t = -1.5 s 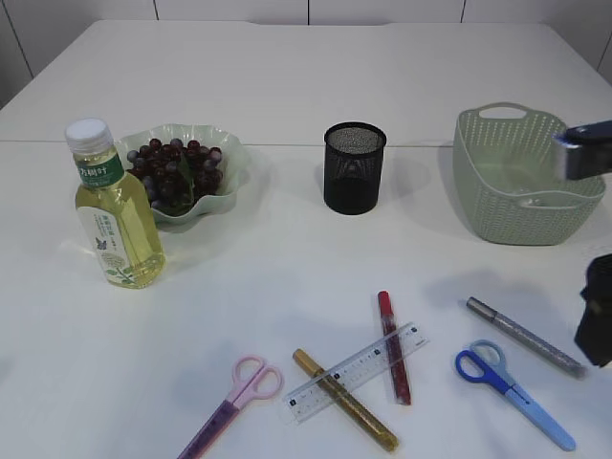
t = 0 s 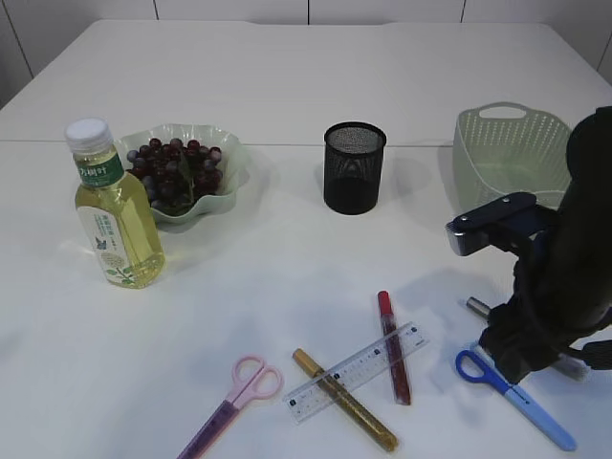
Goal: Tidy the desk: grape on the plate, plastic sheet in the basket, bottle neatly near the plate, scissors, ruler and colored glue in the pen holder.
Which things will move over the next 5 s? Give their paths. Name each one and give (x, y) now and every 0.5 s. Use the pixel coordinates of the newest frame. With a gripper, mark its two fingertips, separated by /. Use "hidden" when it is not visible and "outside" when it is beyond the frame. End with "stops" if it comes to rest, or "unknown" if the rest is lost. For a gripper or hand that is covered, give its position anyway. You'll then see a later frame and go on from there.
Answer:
robot's right gripper: (509, 375)/(545, 348) (507, 389)/(536, 365) (505, 390)/(533, 369) (493, 402)/(521, 383) (494, 404)/(521, 385) (494, 404)/(522, 385) (495, 409)/(521, 390) (494, 408)/(520, 389) (512, 409)/(535, 387) (506, 413)/(531, 392) (502, 412)/(527, 392)

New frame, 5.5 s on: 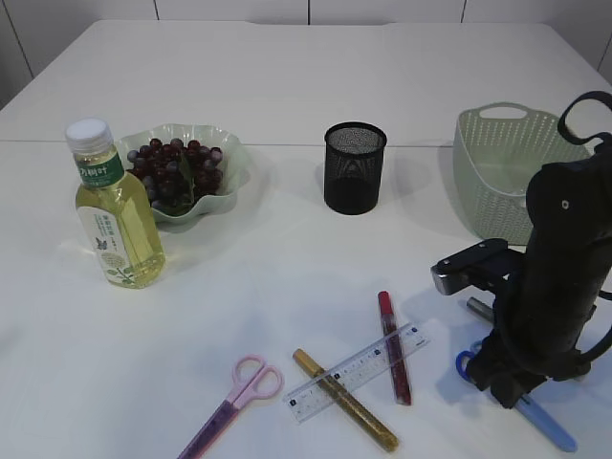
blue scissors: (512, 392) (513, 395) (517, 404) (518, 406) (518, 369) (490, 282) (459, 196) (416, 122) (390, 99) (363, 77) (351, 72)
robot's right gripper: (503, 404)/(519, 391) (504, 402)/(516, 392) (511, 411)/(524, 401) (514, 417)/(528, 408) (511, 376)/(527, 368) (482, 290)/(498, 283) (452, 197)/(468, 191) (404, 129)/(419, 122) (365, 72)/(379, 66) (347, 68)/(360, 62) (340, 78)/(353, 72)

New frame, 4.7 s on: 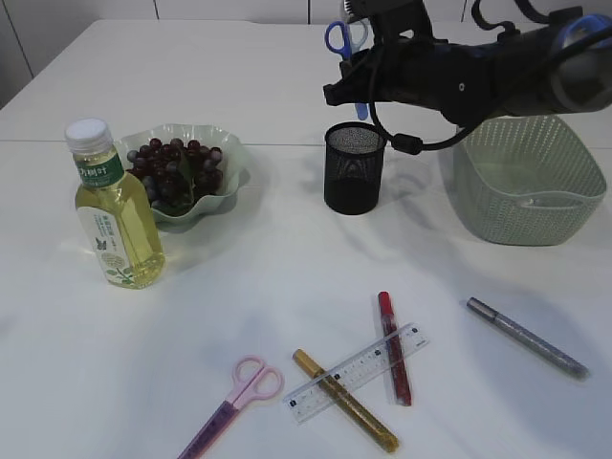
blue scissors: (352, 67) (351, 76) (350, 85) (352, 92) (354, 153) (352, 163) (348, 160) stops
robot's left gripper: outside outside outside outside outside outside outside outside outside outside (54, 297)/(90, 317)
robot's right gripper: (344, 71)/(357, 65) (339, 79)/(352, 73) (340, 85)/(353, 80) (341, 93)/(354, 87) (338, 100)/(360, 93) (335, 83)/(359, 77) (350, 135)/(373, 129) (363, 160)/(389, 156) (435, 211)/(464, 204) (551, 319)/(585, 306) (558, 315)/(591, 301)

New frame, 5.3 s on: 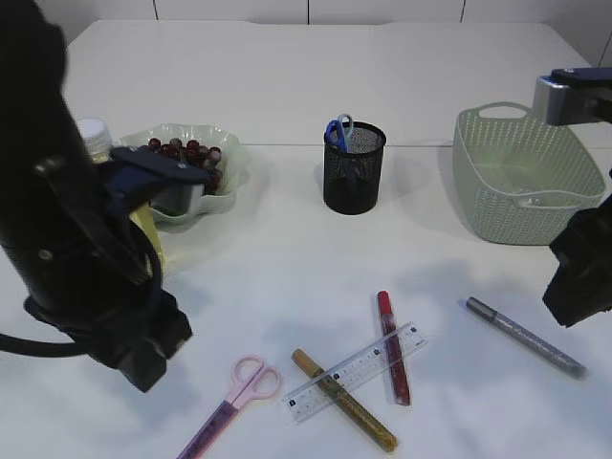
pink scissors: (229, 407) (229, 407) (229, 407) (229, 407) (229, 407) (229, 407) (230, 407) (233, 406) (236, 402) (239, 399) (240, 399)
robot's left gripper: (107, 347)/(145, 370) (182, 353)/(218, 374) (195, 375)/(228, 394) (207, 383)/(238, 404) (220, 389)/(248, 411) (217, 402)/(245, 424) (228, 397)/(251, 415) (229, 397)/(251, 415) (235, 392)/(253, 406) (240, 391)/(253, 401) (242, 389)/(254, 399)
robot's right gripper: (558, 315)/(591, 301) (584, 310)/outside (598, 302)/outside (589, 297)/outside (586, 293)/outside stops

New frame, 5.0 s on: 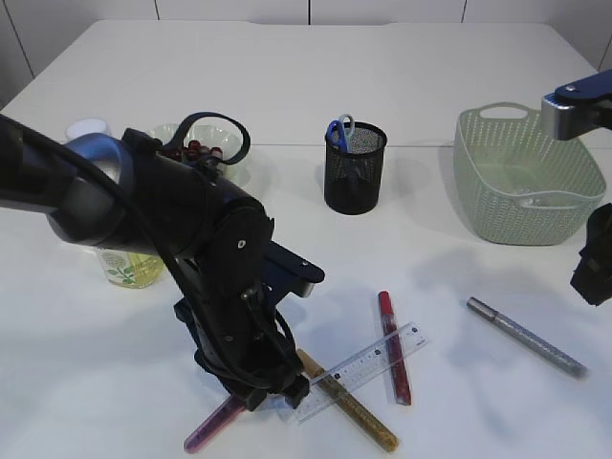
pink scissors: (240, 399) (242, 398) (239, 383) (235, 382) (235, 382) (237, 377) (242, 361) (247, 346) (260, 317) (298, 246) (343, 160)
robot's left gripper: (242, 389)/(254, 399) (243, 389)/(256, 398) (239, 371)/(252, 379) (235, 370)/(248, 377) (235, 369)/(249, 378) (234, 369)/(249, 378) (232, 370)/(247, 379) (235, 361)/(251, 369) (258, 301)/(274, 308) (290, 237)/(305, 244) (348, 145)/(364, 150)
robot's right gripper: (587, 292)/outside (587, 292)/outside (585, 293)/(610, 273) (581, 293)/(608, 274) (580, 293)/(607, 274) (580, 293)/(607, 274) (580, 292)/(606, 274) (579, 292)/(606, 274) (578, 292)/(605, 273) (571, 291)/(598, 273) (550, 286)/(580, 272)

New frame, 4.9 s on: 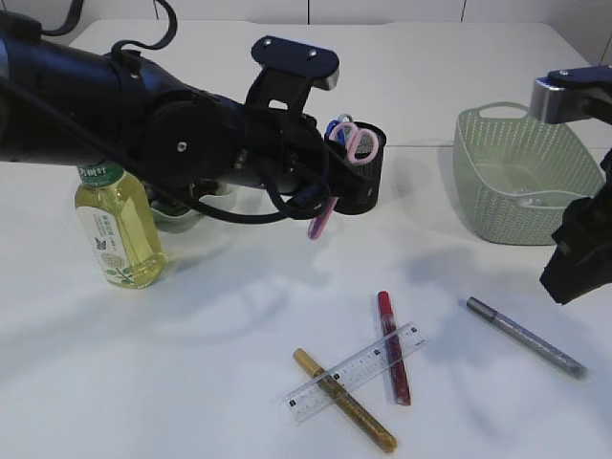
pink scissors: (341, 178) (350, 105) (361, 55) (368, 62) (366, 73) (364, 81) (361, 93) (358, 124) (356, 154) hidden hidden
robot's left gripper: (333, 171)/(348, 178) (372, 66)/(389, 71) (351, 51)/(367, 54) (368, 52)/(383, 55) (360, 67)/(375, 70) (358, 59)/(373, 62) (356, 72)/(372, 76) (355, 72)/(372, 76) (347, 74)/(365, 77) (300, 127)/(321, 134) (302, 227)/(330, 243)
robot's right gripper: (555, 292)/(583, 278) (541, 271)/(571, 258) (541, 270)/(570, 257) (541, 270)/(571, 257) (541, 270)/(571, 257) (541, 270)/(571, 257) (542, 270)/(571, 257) (542, 270)/(571, 256) (541, 269)/(570, 256) (528, 268)/(557, 257) (555, 275)/(590, 274)

